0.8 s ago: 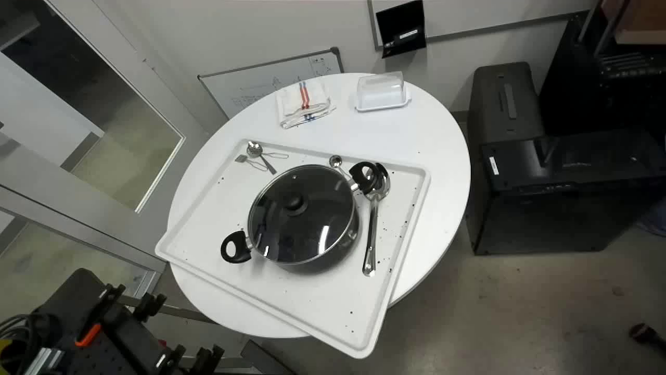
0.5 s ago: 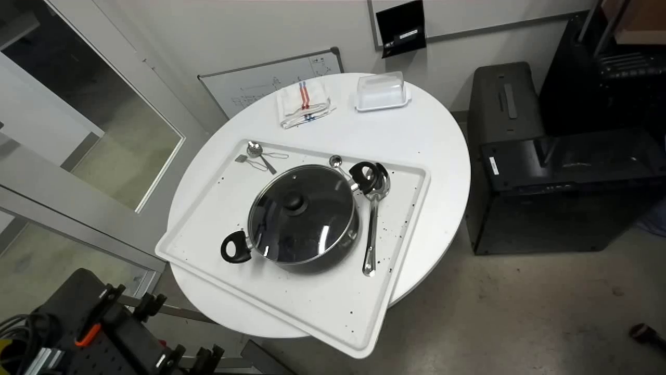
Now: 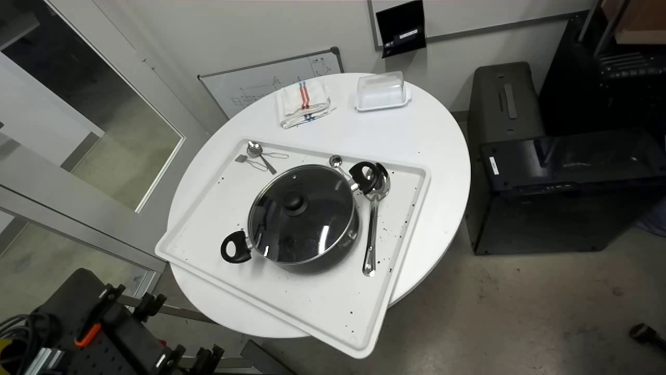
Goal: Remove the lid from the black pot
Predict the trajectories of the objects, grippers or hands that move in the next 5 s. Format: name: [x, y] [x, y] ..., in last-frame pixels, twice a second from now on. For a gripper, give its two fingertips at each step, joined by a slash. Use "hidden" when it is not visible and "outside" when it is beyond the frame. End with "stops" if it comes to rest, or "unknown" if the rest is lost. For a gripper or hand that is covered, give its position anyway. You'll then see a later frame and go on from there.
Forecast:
gripper: outside outside [37, 120]/[7, 108] [154, 138]/[119, 123] [229, 159]/[197, 143] [277, 182]/[246, 163] [297, 197]/[268, 178] [303, 209]/[275, 191] [305, 214]/[276, 197] [305, 209]/[277, 193] [306, 208]/[278, 192]

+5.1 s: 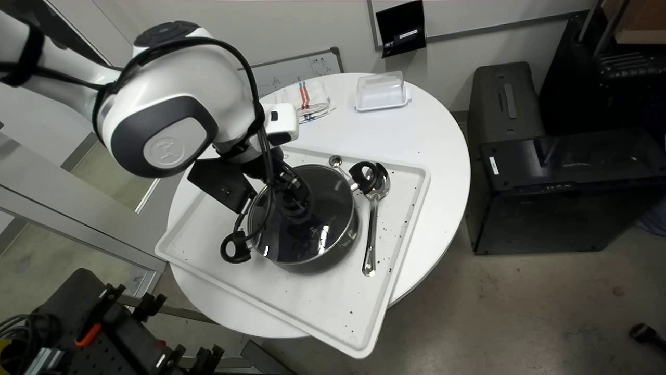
glass lid with black knob: [301, 214] [300, 213] [297, 209] [282, 201] [254, 200] [222, 201] [206, 197] [222, 191] [240, 200] stops
gripper: [306, 207]/[281, 193] [302, 204]/[287, 196] [301, 202]/[285, 194] [284, 189]/[268, 182] [255, 190]/[238, 185] [221, 189]/[205, 188] [202, 183]/[187, 184] [220, 178]/[206, 180] [240, 189]/[226, 189] [245, 194]/[232, 195] [247, 196]/[223, 196]

